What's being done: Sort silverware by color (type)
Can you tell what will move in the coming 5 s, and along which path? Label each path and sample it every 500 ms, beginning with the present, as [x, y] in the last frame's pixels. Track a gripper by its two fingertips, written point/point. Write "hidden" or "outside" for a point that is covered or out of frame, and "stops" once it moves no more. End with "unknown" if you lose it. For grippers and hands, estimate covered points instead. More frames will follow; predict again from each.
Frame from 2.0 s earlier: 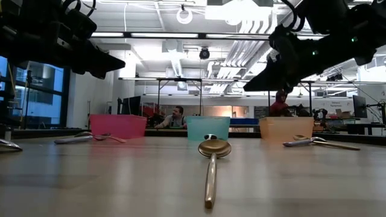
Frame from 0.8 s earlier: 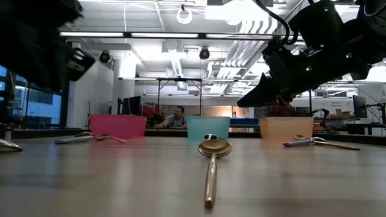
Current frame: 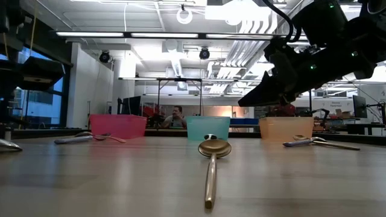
gold spoon: hidden hidden hidden hidden [82, 121] [110, 113] [115, 111] [120, 108] [126, 109] [134, 113] [163, 99]
robot's left gripper: outside outside outside outside [90, 119]/[90, 119] [111, 111]/[110, 111] [115, 108]/[115, 109] [120, 106]/[120, 106] [124, 106]/[123, 106] [125, 104]/[121, 107] [115, 75]/[112, 76]
robot's right gripper: [238, 104]/[238, 104] [238, 104]/[238, 104] [238, 104]/[238, 104] [238, 104]/[238, 104] [209, 94]/[209, 94] [136, 103]/[142, 110] [125, 110]/[132, 117] [119, 101]/[126, 111] [120, 102]/[125, 110] [126, 112]/[126, 112] [144, 112]/[144, 112]

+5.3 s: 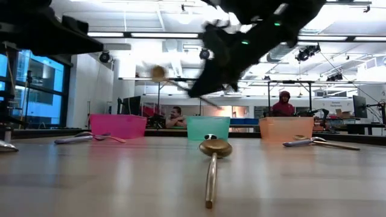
gold spoon: [184, 89] [260, 106] hidden hidden hidden hidden hidden hidden hidden hidden hidden
robot's left gripper: [101, 48]/[99, 48] [104, 54]/[102, 53] [105, 55]/[103, 55] [105, 55]/[103, 55] [105, 55]/[103, 55] [105, 55]/[103, 55] [105, 55]/[103, 55] [105, 55]/[103, 55] [110, 59]/[108, 58] [109, 62]/[108, 61] [109, 62]/[108, 62]
robot's right gripper: [189, 95]/[189, 95] [265, 103]/[265, 103] [282, 116]/[282, 116] [291, 131]/[291, 131] [290, 131]/[291, 131] [280, 113]/[283, 113] [250, 97]/[250, 97] [268, 108]/[268, 109] [306, 119]/[303, 117] [306, 130]/[302, 127] [294, 140]/[288, 135]

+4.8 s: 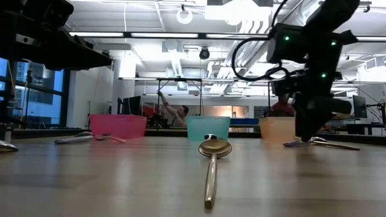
gray-handled silver spoon: [305, 142] [305, 142] [306, 142] [307, 142] [309, 142] [306, 137] [300, 128] [251, 100] [202, 122] [179, 141] [176, 143]
robot's left gripper: [109, 61]/[108, 61] [109, 62]/[108, 62] [109, 62]/[107, 62] [109, 62]/[107, 62] [109, 62]/[107, 62] [109, 62]/[107, 62] [109, 62]/[107, 62] [109, 62]/[108, 62] [128, 68]/[128, 67] [155, 89]/[153, 89] [172, 127]/[168, 131]
robot's right gripper: [303, 141]/[298, 136] [296, 142]/[290, 138] [287, 134]/[282, 130] [310, 140]/[303, 135] [314, 148]/[308, 144] [310, 147]/[309, 146] [300, 132]/[300, 132] [250, 95]/[250, 95] [220, 85]/[220, 85] [214, 84]/[214, 84] [217, 89]/[217, 89]

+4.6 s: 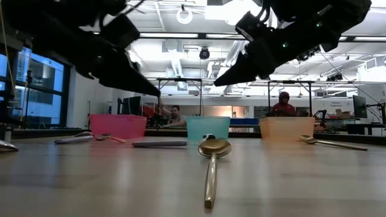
gray-handled silver spoon: [175, 143] [177, 143] [179, 143] [170, 143] [145, 141] [133, 134] [136, 138] [144, 139] stops
robot's left gripper: [158, 94]/[156, 93] [178, 131]/[173, 135] [190, 142]/[188, 147] [174, 157]/[172, 159] [156, 146]/[154, 147] [142, 108]/[141, 108] [133, 97]/[133, 97] [138, 124]/[137, 126] [137, 135]/[132, 139] [142, 137]/[137, 141] [141, 140]/[139, 141]
robot's right gripper: [214, 84]/[214, 84] [218, 89]/[218, 89] [219, 90]/[219, 90] [219, 89]/[219, 89] [219, 89]/[219, 89] [220, 90]/[220, 90] stops

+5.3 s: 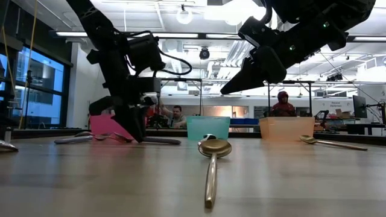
gray-handled silver spoon: [147, 139] [148, 139] [149, 140] [150, 127] [151, 114] [151, 97] [132, 100] [123, 101] [123, 109] [122, 118] hidden
robot's left gripper: [142, 140]/[140, 141] [144, 135]/[140, 137] [140, 138]/[136, 141] [138, 145]/[137, 145] [141, 132]/[141, 132] [143, 100]/[143, 100] [129, 96]/[129, 96] [118, 104]/[118, 104] [118, 107]/[118, 107] [118, 121]/[118, 121] [119, 112]/[120, 112]

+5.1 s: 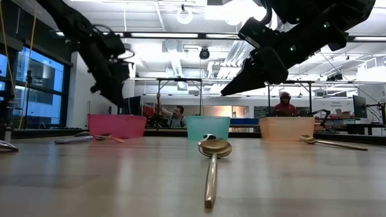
gold spoon: [98, 137] [98, 137] [98, 137] [98, 137] [98, 137] [96, 135] [102, 128] [109, 119] [118, 112] [120, 110] [121, 108]
gray-handled silver spoon: [82, 139] [82, 139] [82, 139] [82, 139] [82, 139] [82, 139] [86, 139] [91, 139] [96, 139] stops
robot's left gripper: [122, 106]/[123, 106] [132, 85]/[132, 85] [101, 104]/[101, 104] [97, 122]/[90, 125] [93, 131]/[85, 134] [89, 136]/[87, 137] [93, 128]/[92, 129] [100, 124]/[100, 124] [111, 120]/[111, 120] [113, 119]/[113, 119] [115, 117]/[115, 117]
robot's right gripper: [222, 93]/[222, 93] [222, 93]/[222, 93] [222, 93]/[222, 93] [222, 94]/[222, 94] [222, 94]/[222, 94] [222, 94]/[222, 94] [222, 94]/[222, 94] [202, 98]/[202, 98] [162, 97]/[167, 91] [155, 93]/[157, 90] [154, 92]/[155, 91]

